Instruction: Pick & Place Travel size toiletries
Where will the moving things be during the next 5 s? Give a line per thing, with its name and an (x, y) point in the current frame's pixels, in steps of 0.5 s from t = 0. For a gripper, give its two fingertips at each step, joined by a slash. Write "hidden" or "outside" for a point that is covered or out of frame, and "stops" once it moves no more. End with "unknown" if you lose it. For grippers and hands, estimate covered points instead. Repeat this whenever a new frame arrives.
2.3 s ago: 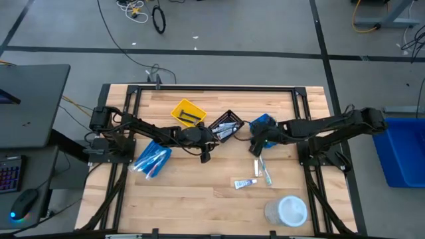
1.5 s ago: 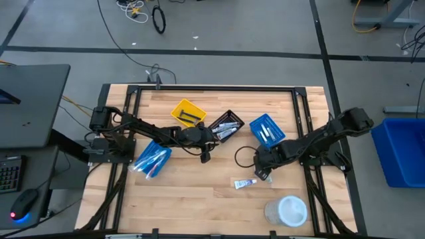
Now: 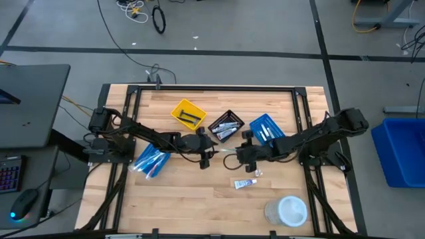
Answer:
wrapped teal toothbrush: (235, 150) (230, 151) (224, 151) (221, 150) (206, 147) (190, 143) (175, 142) (161, 150) (150, 156) stops
robot's left gripper: (218, 145)/(219, 152) (220, 147)/(221, 155) (220, 147)/(221, 155) (220, 149)/(221, 152) (220, 149)/(220, 151) (210, 146)/(210, 147) (171, 141)/(171, 143) (156, 151)/(156, 152) (146, 147)/(147, 149) (142, 154)/(146, 160) (167, 155)/(170, 163)
robot's right gripper: (236, 149)/(236, 148) (234, 150)/(234, 150) (227, 150)/(227, 150) (226, 150)/(226, 149) (224, 150)/(224, 147) (226, 146)/(229, 137) (227, 148)/(230, 137) (227, 147)/(230, 138) (227, 147)/(230, 138) (227, 147)/(230, 138) (225, 158)/(226, 148)

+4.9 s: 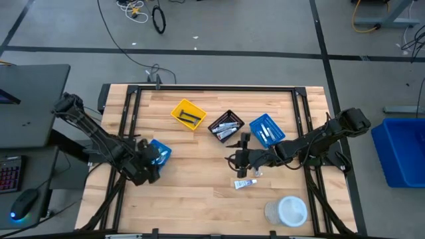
small toothpaste tube: (245, 183) (245, 183) (245, 183) (245, 183) (236, 182) (226, 150) (221, 129) stops
robot's left gripper: (160, 156)/(163, 165) (184, 147)/(186, 157) (187, 138)/(190, 147) (187, 129)/(191, 138) stops
robot's right gripper: (225, 156)/(226, 146) (224, 159)/(225, 150) (234, 182)/(232, 173) (248, 187)/(247, 176) (246, 185)/(246, 181) (220, 144)/(220, 141) (223, 127)/(224, 122) (226, 138)/(228, 129) (252, 166)/(256, 160) (249, 166)/(253, 161) (250, 161)/(251, 160)

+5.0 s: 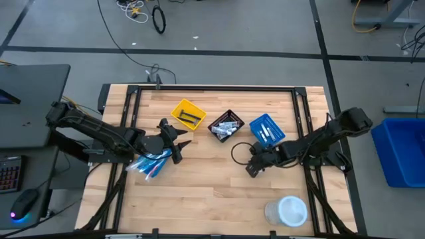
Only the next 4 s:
slim white packet: (257, 167) hidden hidden (261, 133) stops
robot's left gripper: (188, 132)/(191, 141) (188, 132)/(191, 141) (188, 133)/(192, 142) (171, 115)/(176, 123) (155, 115)/(158, 123) (159, 125)/(159, 134) (164, 131)/(164, 140) stops
robot's right gripper: (250, 161)/(251, 160) (260, 127)/(261, 125) (261, 130)/(266, 125) (249, 141)/(249, 132) (262, 139)/(260, 133) (272, 138)/(271, 135) (273, 141)/(272, 138) (274, 148)/(273, 145) (272, 150)/(271, 147)

